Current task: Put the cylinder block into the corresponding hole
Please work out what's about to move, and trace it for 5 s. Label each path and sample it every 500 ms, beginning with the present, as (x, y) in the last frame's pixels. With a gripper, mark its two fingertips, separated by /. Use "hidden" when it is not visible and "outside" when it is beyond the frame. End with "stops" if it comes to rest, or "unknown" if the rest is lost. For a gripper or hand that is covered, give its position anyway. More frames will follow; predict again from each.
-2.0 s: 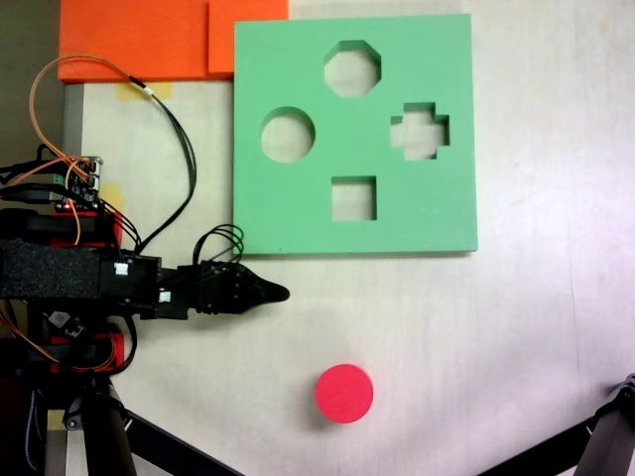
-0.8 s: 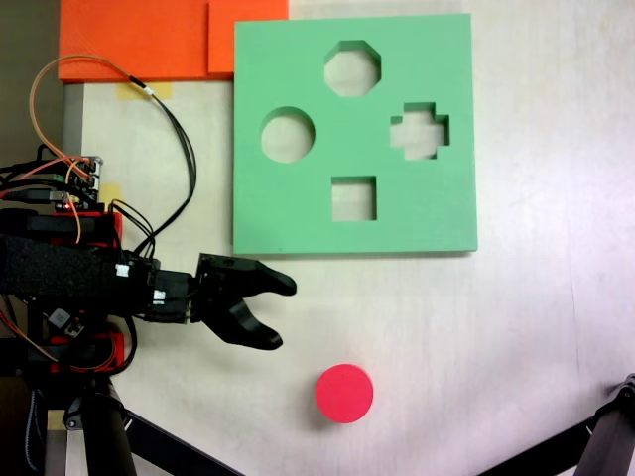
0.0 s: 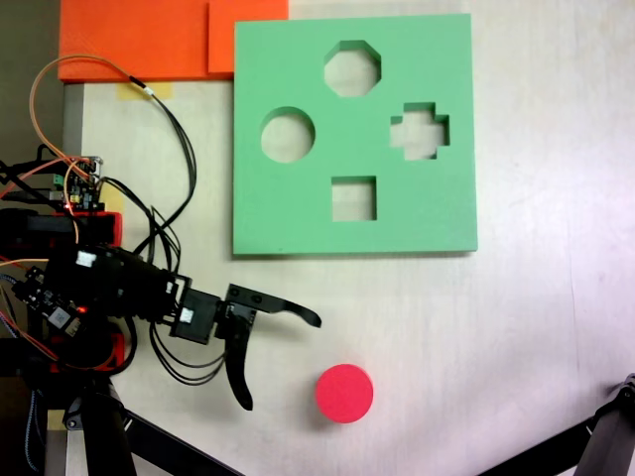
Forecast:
red cylinder block: (344, 394) (344, 394) (350, 390) (356, 386) (375, 386) (404, 388) (414, 389) (414, 389) (417, 387) (419, 387) (409, 379)
gripper: (289, 388)/(297, 319) (344, 401)/(344, 332) (364, 398)/(363, 331) (373, 383)/(367, 317) (375, 409)/(380, 341) (400, 394)/(402, 352) (394, 403)/(396, 346) (421, 406)/(424, 349) (427, 405)/(430, 353) (436, 415)/(442, 358) (443, 405)/(445, 361)

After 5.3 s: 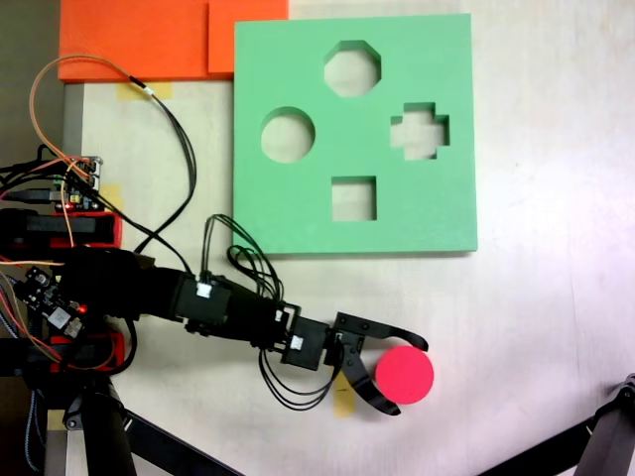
red cylinder block: (404, 375) (354, 296) (315, 184) (298, 132) (295, 119) (296, 110) (300, 108) (292, 113) (278, 123) (282, 122) (289, 116)
gripper: (423, 399)/(425, 355) (368, 331)/(368, 286) (341, 166)/(312, 145) (316, 111)/(279, 106) (321, 102)/(280, 104) (326, 101)/(284, 104) (330, 96)/(289, 99) (317, 105)/(276, 108) (310, 105)/(273, 104) (305, 116)/(268, 115) (314, 104)/(277, 103)

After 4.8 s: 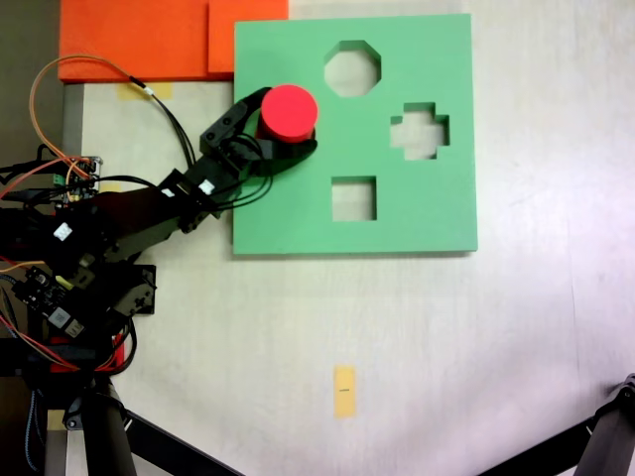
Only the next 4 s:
gripper: (313, 106)/(276, 106) (315, 103)/(278, 101) (318, 104)/(282, 102) (317, 115)/(279, 116) (299, 158)/(241, 156) (323, 260)/(296, 235) (300, 300)/(274, 294) (282, 296)/(246, 293) (284, 296)/(244, 293)

